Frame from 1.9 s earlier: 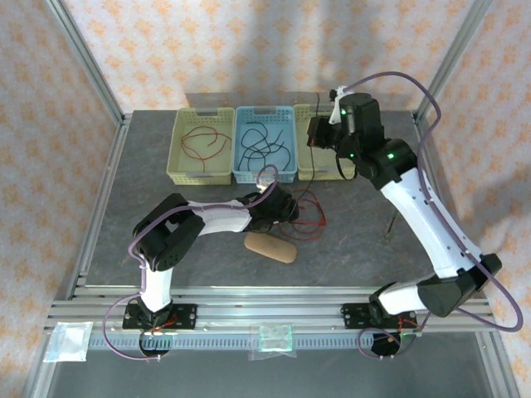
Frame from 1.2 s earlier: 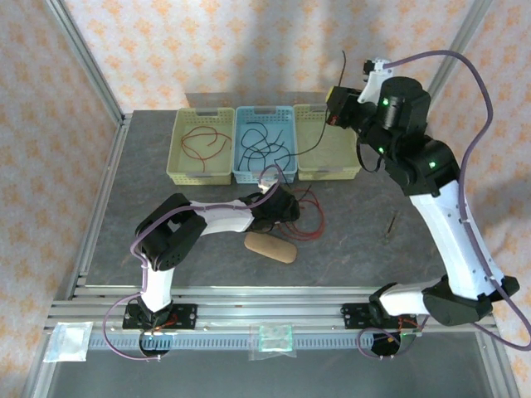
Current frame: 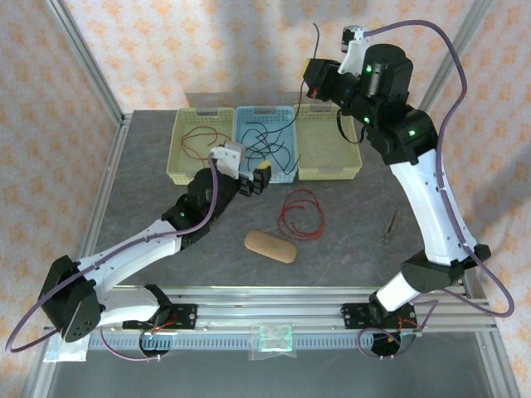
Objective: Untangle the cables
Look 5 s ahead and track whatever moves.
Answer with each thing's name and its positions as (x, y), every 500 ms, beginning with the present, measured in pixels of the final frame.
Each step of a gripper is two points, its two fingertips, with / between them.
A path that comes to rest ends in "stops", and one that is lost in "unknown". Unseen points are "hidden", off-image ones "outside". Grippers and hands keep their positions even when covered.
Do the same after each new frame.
black cable: (290, 116) (287, 133) (286, 147) (285, 133) (280, 120) (273, 120) (271, 125) (271, 134) stops
robot's left gripper: (235, 151)/(266, 161) (250, 142)/(266, 149) (259, 146)/(259, 146) (257, 119)/(257, 119) (259, 93)/(259, 93) (247, 92)/(247, 92) (251, 110)/(252, 110) (243, 124)/(262, 128) (235, 118)/(264, 122) (235, 152)/(265, 155) (259, 201)/(287, 203)
robot's right gripper: (306, 65)/(306, 65) (300, 73)/(300, 73) (318, 89)/(318, 89) (350, 148)/(369, 153) (325, 180)/(349, 189) (320, 168)/(344, 176) (320, 169)/(343, 177) (321, 172)/(345, 180) (326, 179)/(348, 188) (320, 198)/(334, 203) (322, 214)/(330, 215)

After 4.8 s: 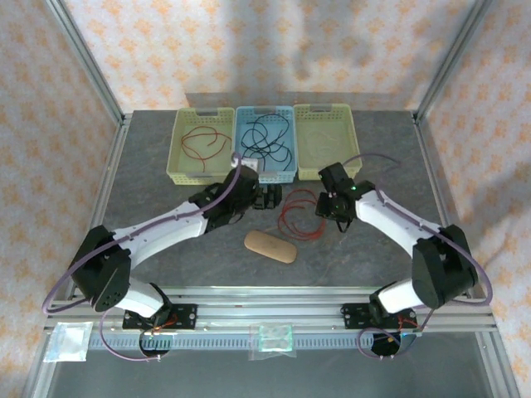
red cable: (301, 214) (301, 214) (301, 214) (300, 213) (300, 213) (300, 213) (300, 210) (302, 205) (310, 194) (305, 187) (300, 177)
red cable: (301, 218) (301, 218) (301, 218) (300, 217) (300, 217) (300, 217) (301, 215) (305, 212) (319, 207) stops
robot's left gripper: (248, 187)/(276, 189) (264, 200)/(291, 201) (262, 199)/(289, 200) (261, 198)/(288, 198) (254, 188)/(281, 188) (269, 194)/(296, 199) (267, 192)/(295, 196) (254, 181)/(282, 182) (258, 178)/(285, 184) (263, 171)/(287, 177) (278, 170)/(281, 171)
robot's right gripper: (322, 210)/(334, 213) (320, 212)/(327, 213) (322, 214)/(326, 215) (324, 211)/(324, 211) (324, 197)/(329, 197) (319, 210)/(326, 211) (320, 215)/(324, 215) (325, 202)/(325, 202) (325, 185)/(325, 185) (317, 185)/(317, 185) (315, 182)/(315, 182)

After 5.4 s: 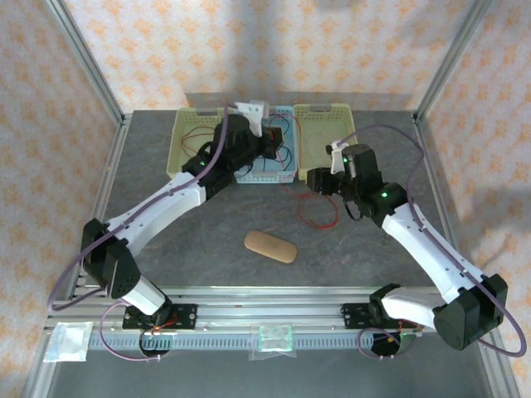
red cable: (289, 154) (272, 120) (267, 106) (214, 106) (198, 110) (203, 119) (205, 130) (207, 139) (207, 144) stops
red cable: (318, 211) (296, 194) (280, 201) stops
robot's left gripper: (280, 130)/(280, 130) (260, 83)/(260, 83) (252, 78)/(253, 78) (189, 81)/(189, 81) (173, 80)/(173, 79) (179, 82)/(179, 82) (190, 107)/(190, 107) (190, 129)/(198, 127) (183, 130)/(198, 126) (200, 163)/(217, 159) (198, 195)/(213, 189)
robot's right gripper: (310, 175)/(322, 173) (309, 175)/(323, 177) (293, 173)/(309, 177) (306, 169)/(328, 171) (312, 184)/(335, 185) (313, 179)/(336, 180) (313, 180)/(336, 181) (312, 181)/(336, 182) (313, 186)/(335, 190) (294, 200)/(311, 201) (259, 207)/(271, 205)

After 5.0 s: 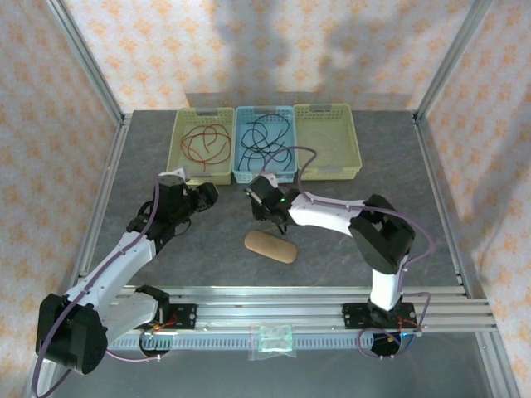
red cable: (280, 201) (280, 201) (280, 201) (280, 200) (282, 196) (290, 181) (285, 173) (278, 166) (272, 164) (270, 169) (270, 171)
robot's left gripper: (198, 195)/(213, 189) (196, 196)/(205, 187) (198, 195)/(207, 185) (199, 195)/(208, 186) (213, 188)/(224, 180) (225, 172)/(245, 173) (241, 151)/(261, 165) (248, 144)/(264, 161) (254, 139)/(267, 155) (261, 142)/(266, 149) (265, 146)/(265, 147)
robot's right gripper: (259, 207)/(271, 205) (257, 203)/(267, 201) (258, 204)/(266, 203) (261, 204)/(262, 204) (264, 191)/(264, 191) (282, 175)/(282, 175) (277, 176)/(277, 176) (272, 157)/(272, 157) (270, 160)/(270, 160) stops

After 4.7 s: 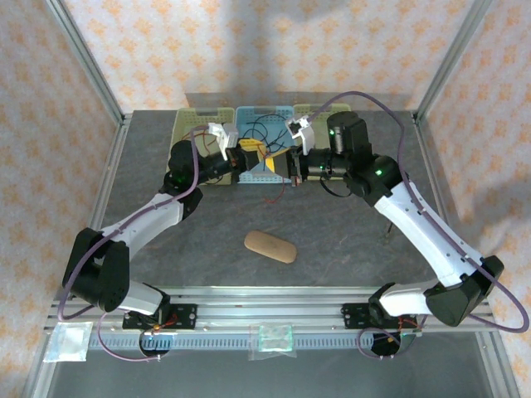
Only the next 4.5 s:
red cable: (271, 171) (270, 171) (254, 160) (220, 142) (211, 136) (210, 140) (209, 145) stops
robot's left gripper: (263, 145)/(265, 147) (265, 146)/(266, 147) (246, 139)/(247, 139) (202, 127)/(202, 127) (193, 127)/(193, 127) (190, 135)/(190, 135) (184, 144)/(196, 142) (167, 141)/(195, 133) (148, 193)/(178, 186) (152, 191)/(181, 186)
robot's right gripper: (268, 162)/(268, 162) (270, 160)/(270, 160) (283, 150)/(301, 144) (257, 169)/(277, 161) (247, 167)/(269, 163) (254, 165)/(277, 163) (263, 165)/(287, 164) (296, 156)/(327, 161) (358, 177)/(387, 188) (365, 185)/(392, 194)

